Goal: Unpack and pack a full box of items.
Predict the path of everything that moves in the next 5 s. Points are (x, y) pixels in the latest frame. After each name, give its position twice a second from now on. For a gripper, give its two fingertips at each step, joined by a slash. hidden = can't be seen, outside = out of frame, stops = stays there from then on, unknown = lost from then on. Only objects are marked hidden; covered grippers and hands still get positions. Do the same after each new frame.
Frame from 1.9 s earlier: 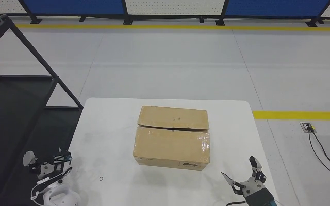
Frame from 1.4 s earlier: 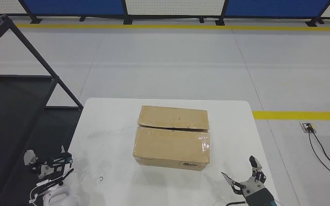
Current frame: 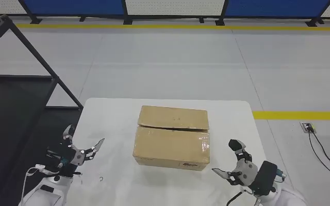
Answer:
robot's left gripper: (68, 124)/(105, 140) (77, 126)/(109, 145) (95, 127)/(112, 148) (101, 128)/(114, 147) (100, 129)/(111, 148) (100, 129)/(111, 148) (100, 129)/(111, 148) (120, 142)/(128, 167) (135, 160)/(140, 190) stops
robot's right gripper: (212, 172)/(232, 139) (215, 169)/(232, 137) (216, 145)/(226, 128) (212, 142)/(220, 130) (209, 143)/(211, 133) (221, 157)/(212, 139) (221, 184)/(208, 154) (217, 200)/(207, 167) (215, 197)/(206, 167) (221, 187)/(208, 158) (219, 169)/(211, 147)

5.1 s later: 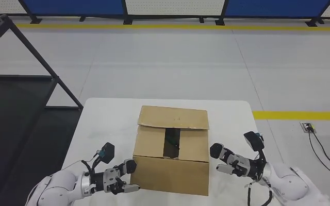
robot's left gripper: (134, 162)/(138, 190) (136, 163)/(141, 192) (138, 163)/(144, 192) (139, 165)/(145, 195) (139, 166)/(145, 198) (140, 167)/(147, 199) (141, 168)/(147, 200) (141, 169)/(147, 201) stops
robot's right gripper: (219, 169)/(211, 147) (213, 135)/(209, 136) (208, 130)/(204, 133) (208, 123)/(201, 125) (204, 120)/(199, 119) (199, 110)/(196, 113) (195, 90)/(197, 101) (192, 87)/(195, 100) (191, 87)/(194, 100) (194, 83)/(198, 97) (192, 86)/(198, 102)

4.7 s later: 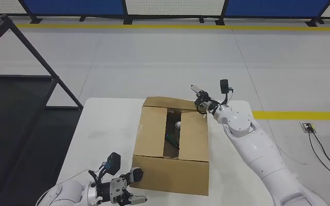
robot's left gripper: (141, 170)/(145, 202) (141, 170)/(146, 202) (131, 160)/(134, 193) (111, 153)/(114, 182) (109, 150)/(115, 178) (105, 150)/(111, 177) (105, 148)/(113, 173) (101, 140)/(123, 158) (102, 136)/(126, 149) (97, 136)/(122, 146) (99, 134)/(124, 145)
robot's right gripper: (192, 85)/(198, 100) (193, 86)/(199, 101) (186, 93)/(188, 103) (182, 99)/(186, 110) (163, 114)/(173, 124) (153, 114)/(163, 123) (145, 109)/(151, 118) (124, 112)/(132, 119) (121, 117)/(128, 122) stops

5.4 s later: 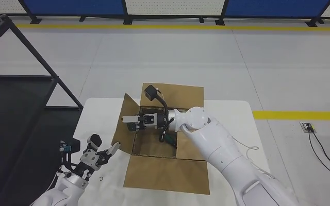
robot's left gripper: (95, 135)/(120, 144) (91, 141)/(115, 146) (89, 146)/(112, 148) (88, 143)/(112, 146) (76, 139)/(103, 146) (85, 137)/(113, 159) (128, 133)/(143, 158) (131, 133)/(146, 153) (154, 131)/(174, 147) (122, 137)/(141, 144) (111, 142)/(125, 142)
robot's right gripper: (124, 118)/(129, 124) (143, 109)/(146, 115) (155, 108)/(155, 113) (160, 108)/(159, 113) (168, 107)/(166, 113) (178, 107)/(173, 113) (201, 110)/(192, 114) (200, 110)/(191, 114) (207, 109)/(197, 113) (205, 106)/(195, 110) (204, 107)/(194, 111)

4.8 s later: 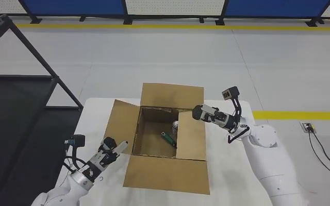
robot's left gripper: (111, 140)/(127, 143) (115, 144)/(127, 143) (113, 143)/(126, 143) (110, 140)/(124, 144) (115, 138)/(128, 147) (115, 135)/(122, 146) (147, 137)/(147, 137) (149, 137)/(151, 137) (160, 140)/(168, 135) (167, 138)/(184, 131) (175, 137)/(193, 129)
robot's right gripper: (203, 106)/(193, 111) (204, 107)/(195, 111) (204, 106)/(194, 111) (203, 106)/(193, 111) (203, 106)/(193, 111) (204, 105)/(194, 110) (218, 105)/(205, 109) (219, 105)/(207, 110) (225, 103)/(211, 107) (240, 104)/(224, 109) (246, 105)/(229, 110)

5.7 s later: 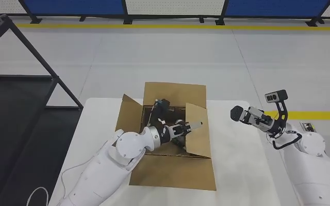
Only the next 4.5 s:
robot's left gripper: (184, 127)/(202, 123) (197, 122)/(215, 118) (199, 123)/(218, 118) (216, 124)/(237, 120) (220, 120)/(241, 116) (210, 112)/(230, 110) (175, 114)/(189, 114) (152, 121)/(159, 123) (153, 122)/(161, 124) (155, 122)/(163, 125)
robot's right gripper: (251, 108)/(231, 111) (263, 126)/(237, 123) (268, 137)/(236, 131) (270, 152)/(237, 145) (249, 150)/(230, 146) (248, 137)/(233, 137) (244, 129)/(232, 134) (237, 126)/(229, 135) (222, 127)/(220, 137) (216, 128)/(215, 138)

